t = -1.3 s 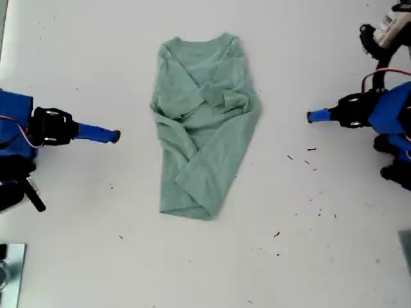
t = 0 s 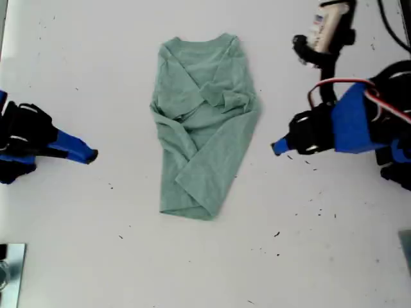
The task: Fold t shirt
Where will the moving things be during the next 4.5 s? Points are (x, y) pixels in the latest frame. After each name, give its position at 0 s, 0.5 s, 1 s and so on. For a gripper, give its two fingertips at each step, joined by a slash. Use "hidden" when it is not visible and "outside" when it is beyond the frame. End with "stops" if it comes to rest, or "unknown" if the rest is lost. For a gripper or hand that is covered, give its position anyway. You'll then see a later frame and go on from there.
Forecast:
green shirt: (202, 123) (202, 123) (202, 123) (202, 123) (204, 126) (199, 127) (195, 124) stops
robot's left gripper: (104, 158)/(104, 158) (120, 176)/(109, 176) (150, 179)/(135, 175) (178, 192)/(167, 187) (197, 205)/(196, 205) (199, 238)/(199, 238) (195, 112)/(189, 112) (116, 52)/(101, 59) (114, 140)/(110, 143) (115, 144)/(110, 146)
robot's right gripper: (271, 146)/(273, 146) (239, 162)/(261, 155) (227, 179)/(251, 170) (220, 198)/(233, 192) (221, 197)/(223, 196) (222, 224)/(224, 222) (203, 98)/(213, 95) (283, 27)/(298, 30) (300, 121)/(311, 123) (318, 108)/(331, 108)

